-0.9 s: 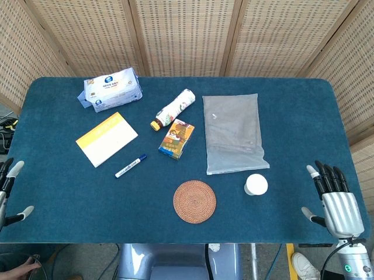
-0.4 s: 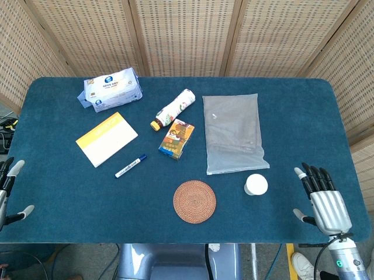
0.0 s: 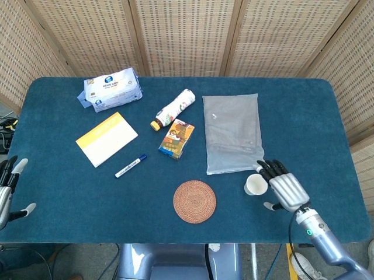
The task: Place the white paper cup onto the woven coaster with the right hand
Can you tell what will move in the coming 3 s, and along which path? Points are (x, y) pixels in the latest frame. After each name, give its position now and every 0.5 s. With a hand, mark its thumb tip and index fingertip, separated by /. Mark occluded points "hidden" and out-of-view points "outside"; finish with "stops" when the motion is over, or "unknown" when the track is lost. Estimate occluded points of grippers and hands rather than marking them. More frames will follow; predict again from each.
white paper cup: (256, 184) (256, 184) (247, 186) (222, 191) (199, 198) (193, 198) (195, 197)
right robot hand: (265, 204)/(254, 166) (256, 199)/(245, 170) (246, 196)/(237, 174) (222, 201)/(209, 179) (200, 208)/(185, 189) (197, 210)/(173, 186) (210, 204)/(182, 173)

